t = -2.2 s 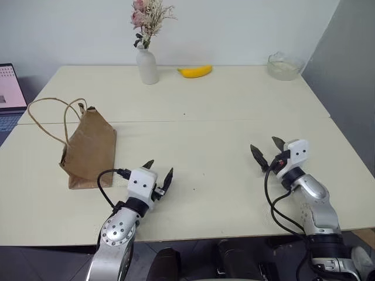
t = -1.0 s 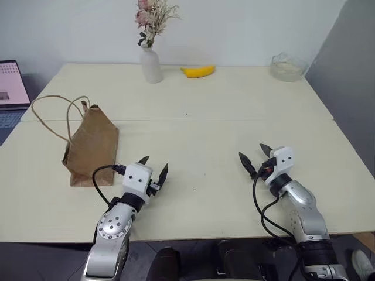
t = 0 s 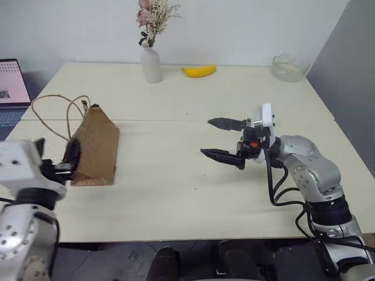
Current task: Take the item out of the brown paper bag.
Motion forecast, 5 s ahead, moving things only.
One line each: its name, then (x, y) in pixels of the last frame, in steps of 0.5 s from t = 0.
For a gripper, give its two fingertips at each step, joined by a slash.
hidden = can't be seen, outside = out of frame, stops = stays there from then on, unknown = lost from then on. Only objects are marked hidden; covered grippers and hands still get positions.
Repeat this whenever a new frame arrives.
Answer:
brown paper bag: (90, 148) (90, 148) (90, 148) (90, 148) (89, 146) (95, 131) (150, 121) (179, 127) (182, 128) (185, 125) (192, 124)
left gripper: (44, 138)/(76, 138) (43, 130)/(74, 130) (45, 122)/(73, 123) (49, 112)/(71, 114) (60, 97)/(63, 98) (82, 71)/(85, 73) (150, 67)/(152, 70) (194, 79)/(197, 81) (200, 79)/(202, 82) (201, 76)/(203, 79) (207, 77)/(209, 80)
right gripper: (207, 121)/(200, 150) (203, 121)/(197, 152) (199, 122)/(194, 155) (195, 122)/(191, 157) (193, 122)/(189, 158) (197, 127)/(193, 163) (217, 135)/(206, 169) (239, 138)/(219, 166) (247, 139)/(225, 165) (248, 140)/(227, 165) (250, 139)/(229, 163)

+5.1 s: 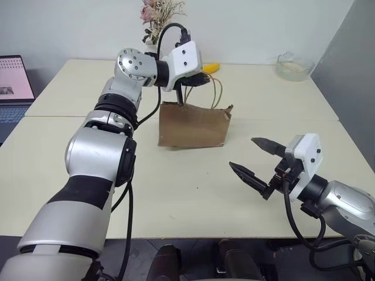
brown paper bag: (193, 124) (191, 123) (190, 124) (190, 124) (187, 125) (184, 126) (184, 131) (188, 153) (189, 157) stops
left gripper: (209, 77)/(210, 80) (205, 83)/(206, 85) (185, 80)/(189, 93) (160, 105)/(173, 123) (146, 141)/(168, 157) (144, 155)/(169, 170) (138, 173)/(162, 189) (125, 173)/(149, 193) (159, 160)/(165, 188) (183, 164)/(183, 191) (199, 170)/(196, 188)
right gripper: (251, 139)/(229, 162) (250, 137)/(228, 160) (243, 134)/(222, 158) (234, 123)/(216, 145) (221, 100)/(211, 113) (206, 91)/(205, 94) (200, 120)/(199, 124) (199, 137)/(199, 141) (218, 167)/(218, 191) (227, 175)/(226, 204) (230, 180)/(228, 209)

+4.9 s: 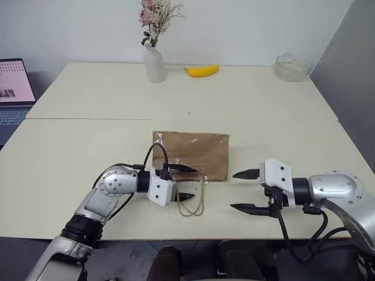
brown paper bag: (189, 157) (189, 155) (189, 152) (190, 147) (189, 144) (187, 143) (187, 143) (187, 152) (190, 154) (192, 157) (191, 154)
yellow mango: hidden hidden hidden hidden hidden (198, 147) (198, 148) (196, 154) (197, 155) (197, 155) hidden
left gripper: (198, 171)/(195, 195) (200, 158)/(200, 163) (200, 142)/(200, 145) (200, 120)/(201, 122) (196, 88)/(197, 90) (195, 72)/(196, 74) (208, 91)/(209, 94) (217, 106)/(218, 109) (219, 103)/(220, 105) (217, 93)/(218, 95) (215, 93)/(216, 95)
right gripper: (232, 176)/(230, 205) (210, 187)/(210, 217) (185, 192)/(184, 218) (188, 196)/(186, 209) (191, 197)/(190, 200) (196, 186)/(194, 194) (202, 168)/(198, 186) (201, 163)/(197, 183) (193, 155)/(188, 173) (189, 154)/(185, 169) (186, 152)/(181, 168)

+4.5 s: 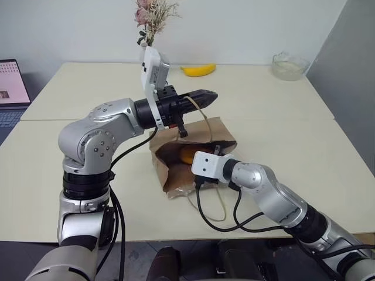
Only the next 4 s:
brown paper bag: (192, 157) (191, 154) (190, 152) (188, 149) (189, 145) (184, 142) (175, 138) (164, 135) (156, 132)
yellow mango: (197, 155) hidden hidden (194, 155) (232, 112) (252, 138) (255, 147) stops
left gripper: (217, 93)/(218, 95) (215, 93)/(216, 95) (211, 93)/(212, 95) (197, 89)/(198, 91) (190, 92)/(191, 95) (186, 96)/(187, 99) (164, 102)/(170, 107) (137, 109)/(149, 115) (118, 114)/(134, 122)
right gripper: (189, 154)/(185, 169) (186, 152)/(181, 168) (185, 150)/(180, 166) (194, 147)/(187, 167) (236, 101)/(224, 126) (252, 127)/(246, 147) (244, 132)/(238, 153) (232, 126)/(224, 150) (221, 122)/(211, 149)

